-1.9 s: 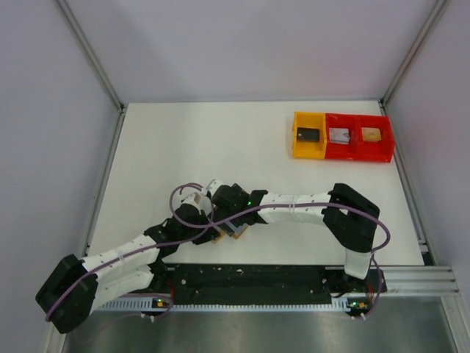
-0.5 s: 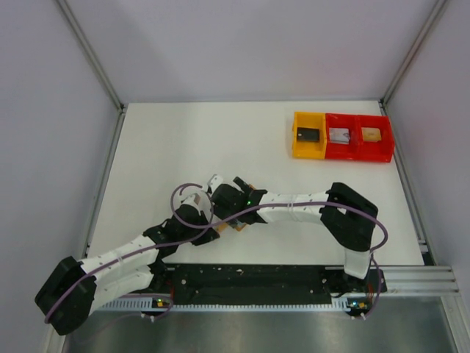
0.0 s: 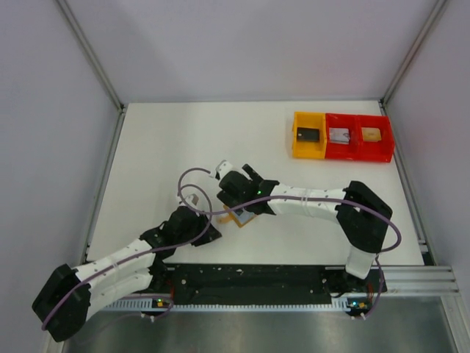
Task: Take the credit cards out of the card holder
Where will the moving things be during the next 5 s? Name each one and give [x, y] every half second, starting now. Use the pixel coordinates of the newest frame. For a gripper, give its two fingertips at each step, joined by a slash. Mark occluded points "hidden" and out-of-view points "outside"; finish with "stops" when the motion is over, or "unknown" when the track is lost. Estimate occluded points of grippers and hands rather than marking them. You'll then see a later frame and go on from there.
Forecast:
orange card holder: [243, 207] [245, 207] [245, 207] [244, 207] [244, 207] [243, 208] [241, 209] [236, 213] stops
robot's left gripper: [215, 236]/[220, 234] [211, 227]/[220, 222] [219, 222]/[223, 220] [222, 220]/[222, 220] [221, 221]/[221, 221] [221, 221]/[221, 221] [219, 225]/[219, 225] [205, 225]/[205, 225] [203, 208]/[212, 204] [225, 205]/[233, 201] [229, 210]/[236, 206]
robot's right gripper: [239, 201]/[256, 183] [243, 207]/[261, 192] [239, 209]/[257, 194] [233, 211]/[250, 195] [234, 213]/[251, 197] [237, 207]/[254, 190] [250, 191]/[267, 175] [250, 195]/[264, 184] [242, 203]/[250, 198] [248, 201]/[249, 201] [249, 206]/[250, 205]

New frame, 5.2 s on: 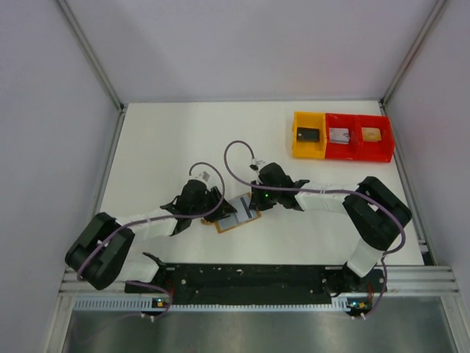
silver credit card: [242, 210] [241, 210] [240, 211] [235, 214] [228, 217] [224, 218] [231, 213] [238, 209] [244, 206] [243, 208] [242, 208]
robot's left gripper: [230, 213]/[236, 210] [234, 214]/[238, 212] [236, 215]/[236, 215] [234, 217]/[234, 217] [225, 223]/[225, 223] [218, 218]/[218, 218] [223, 215]/[223, 215] [226, 215]/[226, 215] [218, 204]/[227, 202] [232, 207]/[237, 195] [237, 208]/[238, 195]
robot's right gripper: [250, 207]/[250, 207] [250, 209]/[250, 209] [250, 210]/[250, 210] [250, 210]/[250, 210] [249, 210]/[249, 210] [246, 209]/[252, 208] [232, 205]/[241, 198] [232, 206]/[232, 206] [247, 201]/[247, 201] [245, 213]/[245, 213] [244, 204]/[244, 204]

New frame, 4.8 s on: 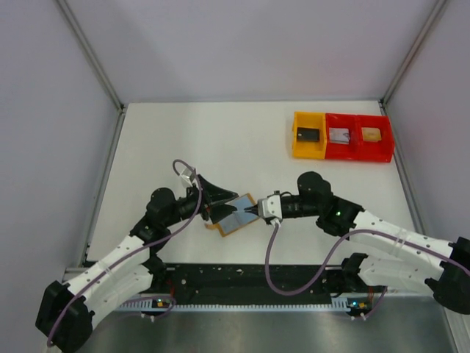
silver credit card: [242, 210] [242, 205] [244, 199] [237, 194] [229, 190] [226, 187] [234, 188] [249, 193] [250, 209] [250, 216] [247, 211]
robot's left gripper: [236, 207]/[237, 194] [240, 206]/[241, 193] [244, 194]/[244, 194] [227, 183]/[227, 183] [223, 184]/[223, 184] [222, 183]/[222, 183] [226, 190]/[227, 189] [224, 187]/[236, 198] [234, 192]/[241, 208] [246, 203]/[246, 212] [245, 205]/[245, 205]
robot's right gripper: [244, 210]/[244, 210] [243, 204]/[243, 204] [243, 205]/[243, 199] [244, 196]/[257, 175] [230, 195]/[239, 189] [228, 197]/[232, 196] [243, 195]/[243, 195] [260, 202]/[260, 202] [261, 214]/[261, 214] [261, 220]/[261, 220] [259, 213]/[260, 209]

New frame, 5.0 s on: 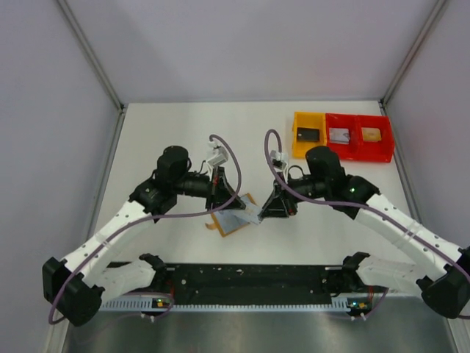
silver credit card: [248, 213] [239, 190] [246, 182] [251, 180] [269, 168] [310, 147] [349, 127] [344, 128] [340, 130] [339, 135] [339, 135]
robot's left gripper: [245, 205]/[245, 205] [230, 188]/[230, 188] [237, 182]/[237, 182] [241, 180]/[241, 180] [225, 180]/[227, 178] [184, 172]/[202, 167] [159, 180]/[185, 178] [153, 184]/[180, 181] [152, 184]/[179, 181] [150, 184]/[177, 181] [143, 185]/[171, 181]
robot's right gripper: [259, 214]/[260, 212] [258, 206]/[262, 200] [254, 193]/[256, 187] [252, 184]/[253, 182] [263, 172]/[263, 172] [322, 150]/[322, 150] [349, 129]/[349, 129] [345, 128]/[345, 128] [335, 130]/[335, 131] [331, 130]/[338, 139] [349, 115]/[367, 130]

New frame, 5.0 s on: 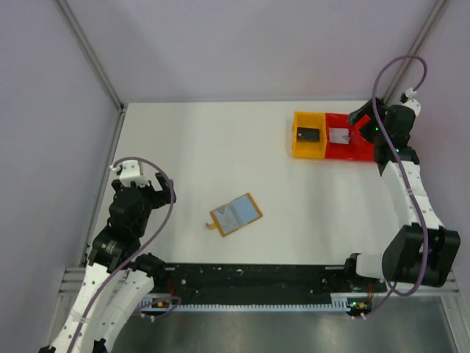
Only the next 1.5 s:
robot's left gripper: [143, 185]/[170, 181] [129, 189]/[157, 181] [114, 194]/[141, 184] [115, 194]/[142, 184]
robot's right gripper: [350, 115]/[370, 131] [386, 139]/[417, 152] [391, 168]/[426, 181] [393, 174]/[426, 191]

